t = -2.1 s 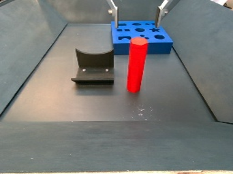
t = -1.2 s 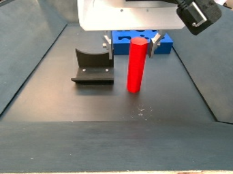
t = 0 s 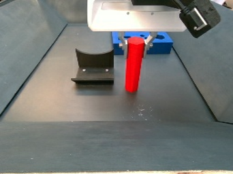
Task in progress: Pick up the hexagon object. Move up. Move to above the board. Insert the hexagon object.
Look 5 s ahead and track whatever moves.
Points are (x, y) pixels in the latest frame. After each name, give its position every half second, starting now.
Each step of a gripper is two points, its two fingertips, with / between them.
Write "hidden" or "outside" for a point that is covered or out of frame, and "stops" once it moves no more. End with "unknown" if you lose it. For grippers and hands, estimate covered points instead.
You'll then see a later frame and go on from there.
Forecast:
red hexagonal peg: (134, 64) (135, 61) (136, 55) (134, 42) (131, 27) (131, 15) (131, 4) hidden hidden hidden hidden
gripper: (127, 57)/(142, 57) (128, 54)/(143, 54) (127, 53)/(141, 53) (128, 31)/(144, 32) outside outside outside outside outside outside outside

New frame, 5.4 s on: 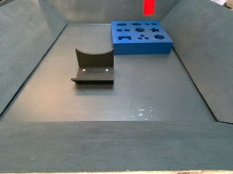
red hexagonal peg: (149, 7) (158, 13) (159, 17) (161, 19) (159, 20) (157, 20) (156, 21) (156, 21) (157, 22) (159, 23) (159, 23)
blue board with shaped holes: (140, 38) (140, 38) (140, 38) (140, 38) (138, 38) (137, 38) (135, 37) (135, 37) (136, 38) (138, 38) (138, 38)
gripper: outside outside outside (157, 7)/(167, 6) (157, 11)/(167, 10) (152, 16)/(162, 15) (151, 17)/(161, 16) (150, 17)/(160, 17) (151, 19)/(161, 19) (154, 22)/(163, 21) (154, 22)/(163, 21)

